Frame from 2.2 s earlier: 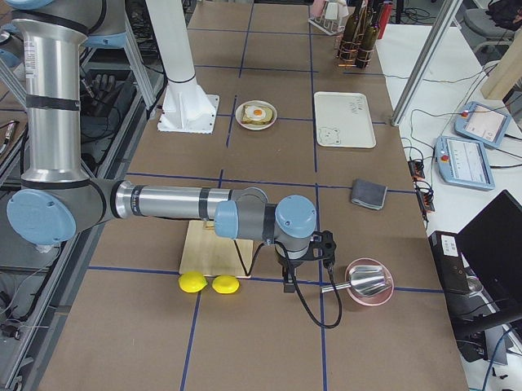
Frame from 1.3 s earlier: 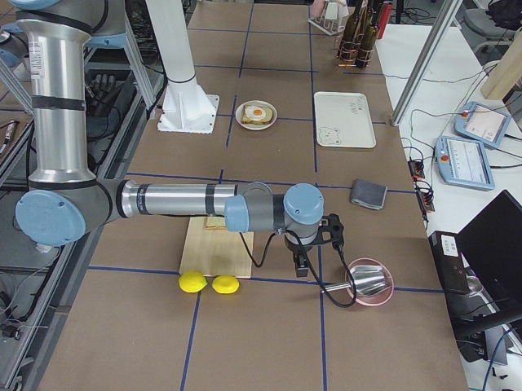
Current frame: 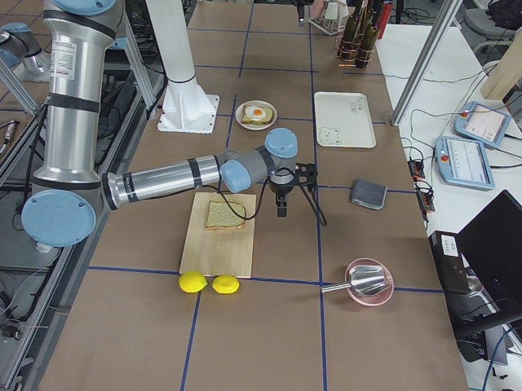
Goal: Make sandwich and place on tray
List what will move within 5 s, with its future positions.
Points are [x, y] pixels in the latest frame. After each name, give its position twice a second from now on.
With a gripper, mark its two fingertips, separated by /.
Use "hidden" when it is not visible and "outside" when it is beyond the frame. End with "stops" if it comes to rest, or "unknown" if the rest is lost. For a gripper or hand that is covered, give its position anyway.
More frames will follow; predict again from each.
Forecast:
robot's left gripper: [300, 20]/[300, 24] [295, 33]/[297, 37] [290, 49]/[293, 53] [288, 54]/[291, 57] stops
robot's right gripper: [284, 190]/[285, 213] [259, 198]/[258, 220] [245, 205]/[243, 227] [237, 208]/[234, 229] [230, 215]/[228, 229] [226, 219]/[225, 229] [225, 221]/[224, 232] [225, 225]/[224, 230] [227, 221]/[226, 225] [234, 201]/[233, 203] [256, 165]/[256, 166]

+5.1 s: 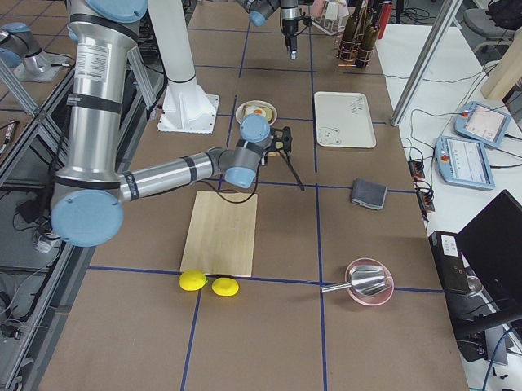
robot's left gripper: [288, 55]/[292, 59] [288, 56]/[292, 60] [288, 56]/[292, 60] [288, 56]/[292, 61] [285, 61]/[288, 65] [271, 76]/[273, 80] [257, 90]/[258, 94] [253, 98]/[254, 101] [253, 100]/[254, 103] stops
robot's right gripper: [266, 150]/[266, 151] [274, 112]/[274, 113] [263, 108]/[263, 109] [262, 111]/[262, 114] [267, 99]/[266, 114] [279, 102]/[276, 120] [284, 113]/[282, 130] [283, 117]/[283, 134] stops

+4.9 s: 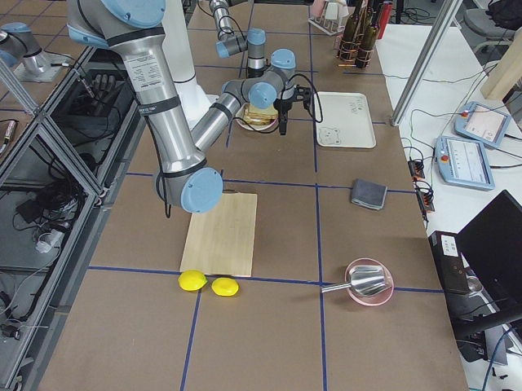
plain bread slice: [258, 112] hidden hidden [315, 101] [323, 102] [334, 104] [344, 106] stops
round white plate: [256, 116] [267, 112] [278, 109] [303, 109] [320, 111] [331, 113] [341, 116] stops
bread slice topped with fried egg: [257, 115] hidden hidden [313, 109] [320, 111] [331, 113] [340, 115] stops
robot's left gripper: [254, 104]/[254, 104] [257, 100]/[257, 101] [264, 98]/[265, 98] [295, 99]/[295, 99] [318, 99]/[318, 100] [325, 104]/[325, 104] [325, 105]/[325, 106] [318, 98]/[327, 101] [309, 80]/[317, 84] [306, 55]/[309, 62] [312, 25]/[311, 33]
robot's right gripper: [283, 118]/[283, 134] [283, 129]/[284, 146] [284, 150]/[287, 167] [285, 164]/[289, 181] [285, 165]/[290, 183] [285, 165]/[290, 183] [286, 165]/[290, 183] [286, 165]/[291, 183] [288, 170]/[292, 188] [293, 196]/[301, 215] [293, 221]/[302, 246]

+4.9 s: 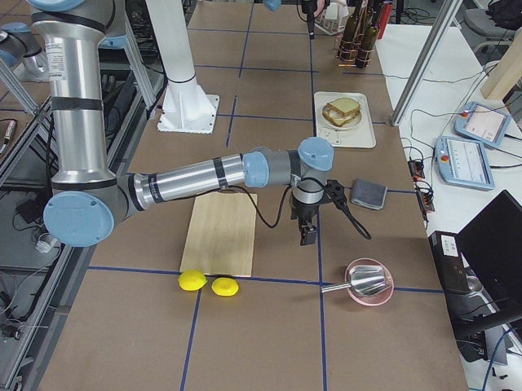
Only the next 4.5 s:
robot's left gripper: [310, 33]/[310, 41] [308, 8]/[305, 16] outside/[298, 0] outside stops
robot's right gripper: [294, 218]/[303, 241] [292, 224]/[299, 250] [289, 245]/[291, 274] [288, 246]/[288, 276] [285, 248]/[284, 278] [279, 252]/[278, 282] stops

